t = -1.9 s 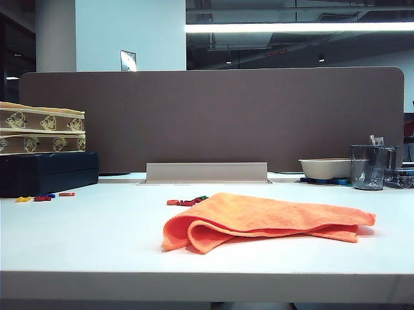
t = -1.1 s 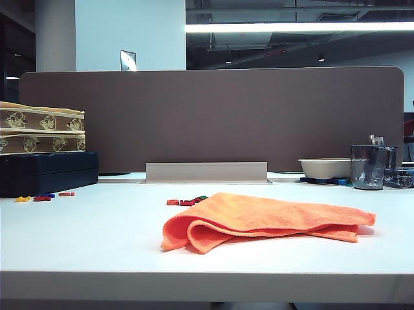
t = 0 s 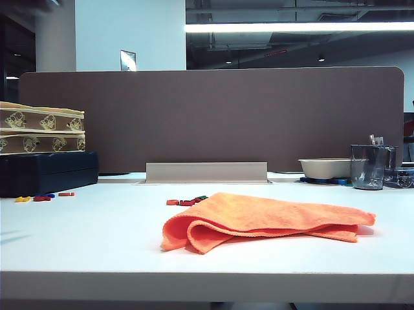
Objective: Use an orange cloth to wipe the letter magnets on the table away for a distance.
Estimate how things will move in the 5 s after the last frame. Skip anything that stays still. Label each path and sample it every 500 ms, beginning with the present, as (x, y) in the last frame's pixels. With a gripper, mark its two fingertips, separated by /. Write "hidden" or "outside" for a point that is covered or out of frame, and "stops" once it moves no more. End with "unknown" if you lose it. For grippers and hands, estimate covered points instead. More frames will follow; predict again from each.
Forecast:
orange cloth: (259, 221) (259, 221) (259, 221) (259, 221) (259, 221) (259, 221) (258, 221) (259, 221) (258, 222) (262, 219) (277, 207)
robot's left gripper: (49, 5)/(58, 1) (130, 63)/(142, 61) (138, 66)/(152, 62) (173, 105)/(193, 100) (245, 158)/(268, 159) (263, 181)/(294, 191) (265, 204)/(296, 215) (280, 208)/(286, 211) (275, 187)/(318, 199) (279, 218)/(299, 223) (298, 198)/(302, 198)

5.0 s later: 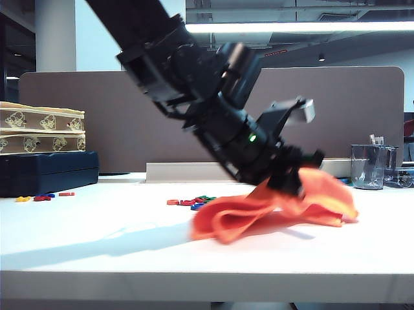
orange cloth: (277, 207) (269, 204) (227, 200) (174, 196) (126, 193) (90, 189) (104, 159) (181, 135) (218, 106) (176, 110) (164, 163)
pile of colorful letter magnets: (197, 203) (197, 203) (180, 203) (133, 202) (90, 201) (56, 200) (41, 200) stops
yellow letter magnet: (23, 200) (23, 200) (23, 200) (23, 200) (18, 200) (8, 201) (3, 201) stops
red letter magnet: (42, 199) (42, 199) (42, 199) (42, 199) (35, 199) (21, 200) (15, 200) stops
blue letter magnet: (47, 196) (47, 196) (47, 196) (47, 196) (40, 196) (26, 197) (19, 197) stops
orange letter magnet: (67, 194) (67, 194) (67, 194) (67, 194) (67, 194) hidden (45, 194) stops
robot's left gripper: (299, 196)/(303, 197) (288, 195)/(289, 196) (237, 198)/(238, 199) (184, 193)/(185, 194) (134, 189)/(135, 189) (83, 190)/(84, 190) (114, 153)/(115, 153) (198, 120)/(199, 121) (232, 93)/(233, 93) (202, 78)/(203, 78) (187, 137)/(188, 137)

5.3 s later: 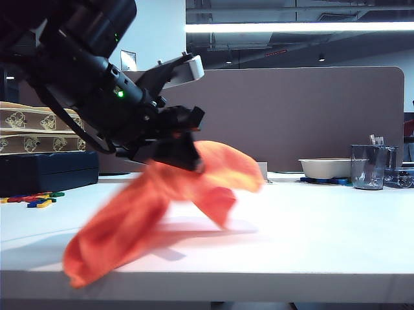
orange cloth: (163, 204) (181, 238) stops
robot's left gripper: (185, 167)/(202, 168) (184, 106)/(210, 101) outside outside outside/(23, 28) (0, 108)/(31, 105) (1, 124)/(32, 121) outside/(30, 121) outside outside outside

